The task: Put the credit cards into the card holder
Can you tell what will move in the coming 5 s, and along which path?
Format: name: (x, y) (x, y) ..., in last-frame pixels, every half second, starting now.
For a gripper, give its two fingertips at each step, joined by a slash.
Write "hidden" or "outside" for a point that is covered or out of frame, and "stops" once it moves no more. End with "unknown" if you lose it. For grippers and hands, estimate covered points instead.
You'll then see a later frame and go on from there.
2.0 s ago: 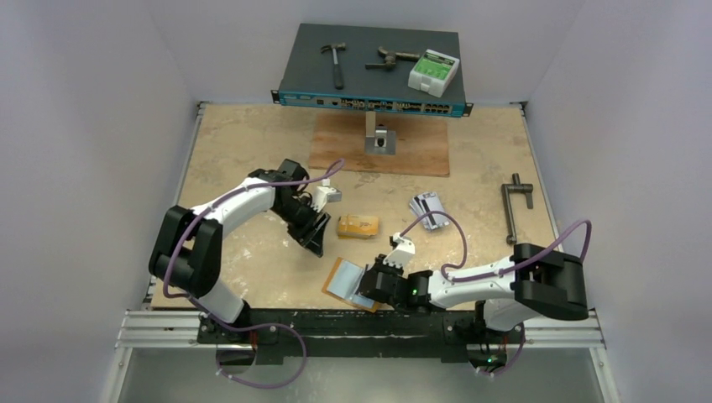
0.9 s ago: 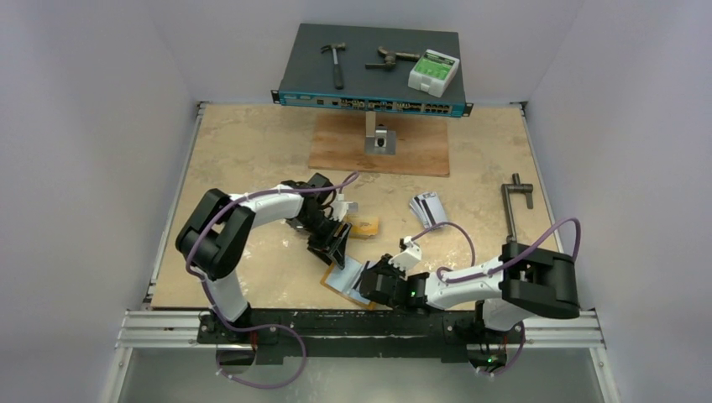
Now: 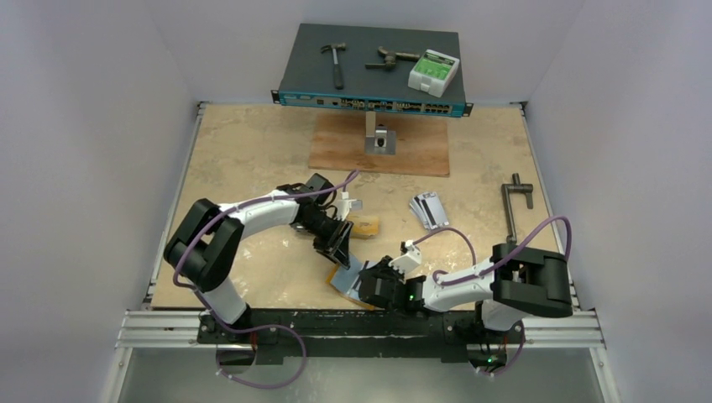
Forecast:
orange card holder with blue sleeves: (356, 285) (358, 280) (361, 273) (366, 256) (371, 235) (373, 227) (375, 223) stops
silver credit card with black stripe: (365, 282) (375, 279) (387, 275) (389, 260) (389, 241) (387, 232) (385, 226) (382, 224) (378, 225) (375, 228) (377, 236)
robot's left gripper: (344, 265)/(349, 267) (341, 266)/(345, 268) (344, 263)/(344, 263) (352, 247)/(353, 247) (352, 221)/(352, 221) (350, 222)/(350, 222) (351, 214)/(351, 214) (351, 212)/(351, 212) stops
robot's right gripper: (363, 274)/(364, 275) (363, 274)/(364, 274) (383, 271)/(384, 272) (371, 246)/(372, 247) (376, 232)/(377, 232) (382, 224)/(382, 224) (374, 217)/(375, 217) (385, 213)/(386, 213) (371, 217)/(371, 217) (364, 223)/(368, 224) (362, 226)/(370, 229)

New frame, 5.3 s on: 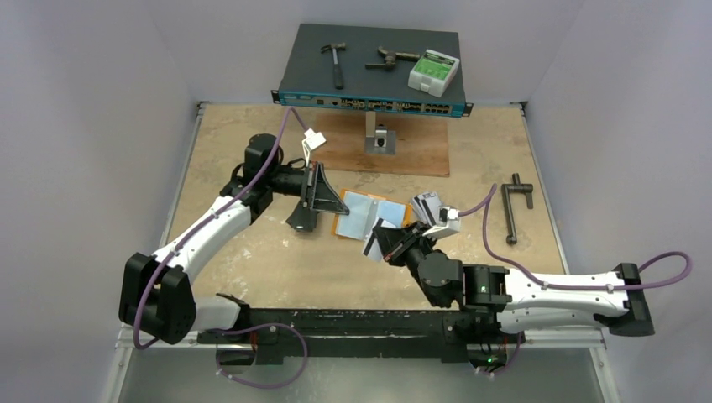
orange card holder with blue sleeves: (372, 217) (370, 220) (369, 224) (369, 223) (369, 221) (368, 223) (364, 229) (358, 243) (354, 261) (352, 276) (352, 277)
silver credit card with black stripe: (378, 240) (383, 233) (387, 226) (379, 225) (371, 224) (369, 226) (371, 231) (375, 243) (372, 262) (364, 278) (358, 255)
robot's left gripper: (349, 210)/(349, 210) (348, 215)/(348, 215) (346, 215)/(346, 214) (347, 213)/(347, 213) (346, 212)/(346, 212) (346, 213)/(346, 213) (346, 215)/(346, 214) (342, 230)/(343, 229) (335, 263)/(339, 262) (328, 256)/(342, 254) (334, 239)/(340, 241)
robot's right gripper: (376, 226)/(377, 226) (374, 219)/(375, 219) (385, 210)/(386, 210) (380, 211)/(381, 211) (372, 209)/(373, 209) (371, 207)/(372, 207) (367, 211)/(370, 212) (369, 224)/(370, 225) (366, 258)/(367, 258) (355, 267)/(357, 267) (357, 249)/(358, 249)

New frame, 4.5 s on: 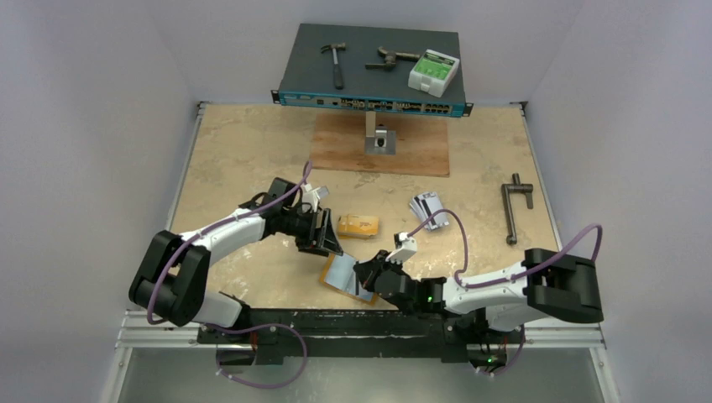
silver credit card with black stripe: (364, 279) (358, 253) (352, 231) (347, 229) (343, 233) (337, 259) (348, 293) (365, 288) (374, 284) (370, 280) (373, 275)
robot's left gripper: (329, 253)/(342, 252) (335, 240)/(340, 242) (341, 240)/(340, 242) (337, 246)/(337, 246) (334, 247)/(334, 247) (335, 242)/(334, 244) (330, 237)/(326, 246) (316, 243)/(315, 262) (320, 268)/(312, 287) (331, 256)/(323, 273) (337, 265)/(329, 278)
robot's right gripper: (355, 265)/(356, 265) (357, 245)/(358, 245) (342, 211)/(343, 211) (340, 213)/(343, 213) (343, 221)/(346, 219) (338, 230)/(338, 229) (342, 288)/(343, 288) (364, 286)/(365, 286) (367, 273)/(368, 273) (366, 270)/(367, 271) (369, 265)/(370, 266)

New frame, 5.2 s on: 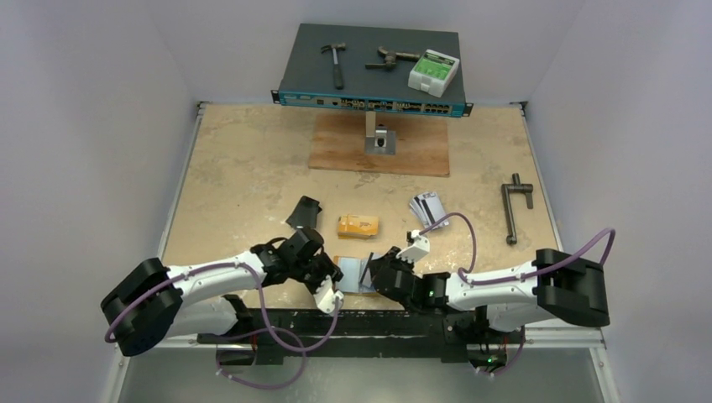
orange card holder with blue sleeves: (362, 275) (363, 275) (364, 275) (365, 275) (366, 275) (369, 277) (375, 280) (380, 283) stops
silver credit card with black stripe: (375, 273) (377, 272) (378, 273) (378, 273) (377, 274) hidden hidden hidden (394, 286) stops
robot's right gripper: (370, 261)/(371, 262) (374, 262)/(375, 262) (373, 262)/(374, 262) (375, 263)/(376, 264) (371, 265)/(372, 266) (366, 272)/(373, 274) (367, 272)/(385, 277) (379, 274)/(393, 279) (390, 280)/(392, 280) (388, 287)/(390, 287) (398, 284)/(400, 284)

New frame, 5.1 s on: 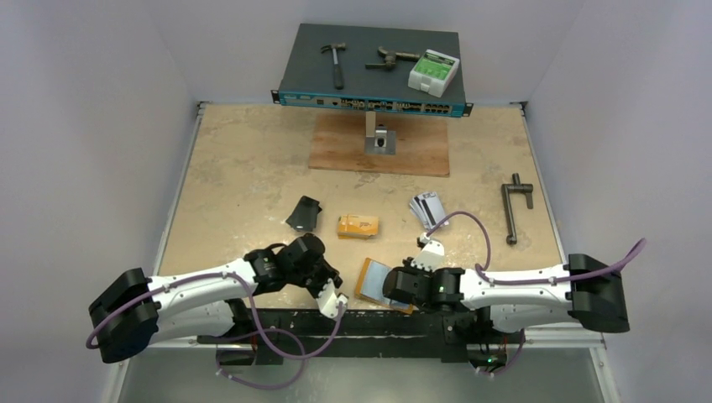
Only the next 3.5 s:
orange card holder with blue sleeves: (386, 285) (371, 276) (362, 270) stops
silver credit card with black stripe: (396, 289) (382, 279) (372, 268) (372, 266) stops
robot's right gripper: (396, 283)/(398, 283) (367, 269)/(369, 270) (368, 261)/(369, 261) (367, 255)/(368, 255) (370, 253)/(371, 253) (370, 257)/(372, 258) stops

